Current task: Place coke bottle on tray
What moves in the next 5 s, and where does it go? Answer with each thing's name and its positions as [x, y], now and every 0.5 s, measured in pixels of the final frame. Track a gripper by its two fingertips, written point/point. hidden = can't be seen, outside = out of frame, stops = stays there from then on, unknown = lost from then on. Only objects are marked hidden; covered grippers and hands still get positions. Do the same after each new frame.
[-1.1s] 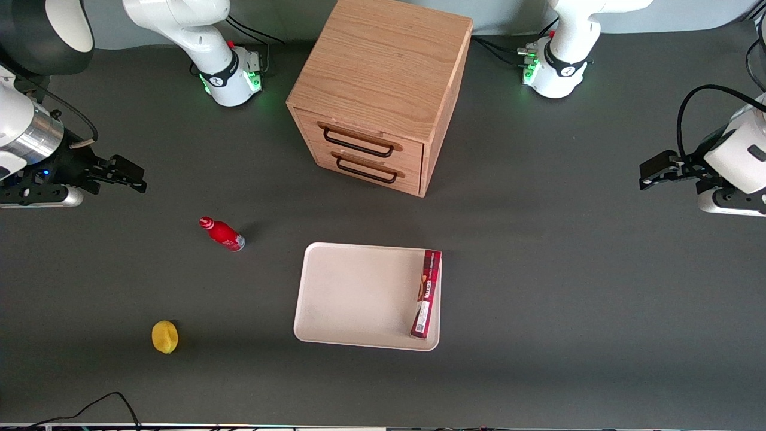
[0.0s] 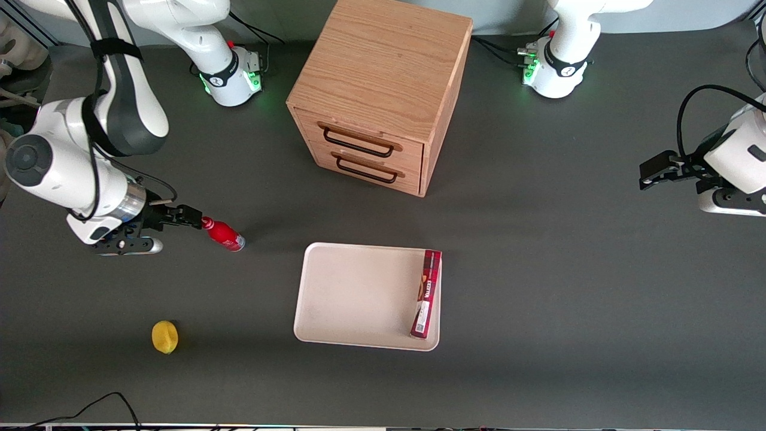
red coke bottle: [223, 235] [223, 235] [222, 234] [213, 227] [172, 206] [203, 230] [266, 274] [300, 307] [311, 311] stops
gripper: [163, 227]/[199, 226] [190, 229]/[221, 227] [201, 225]/[213, 225] [194, 219]/[205, 219] [138, 188]/[152, 187] [154, 216]/[168, 217] [249, 267]/[261, 271] [282, 298]/[294, 303] [294, 301]/[305, 305] [284, 300]/[311, 310] [243, 275]/[281, 285]

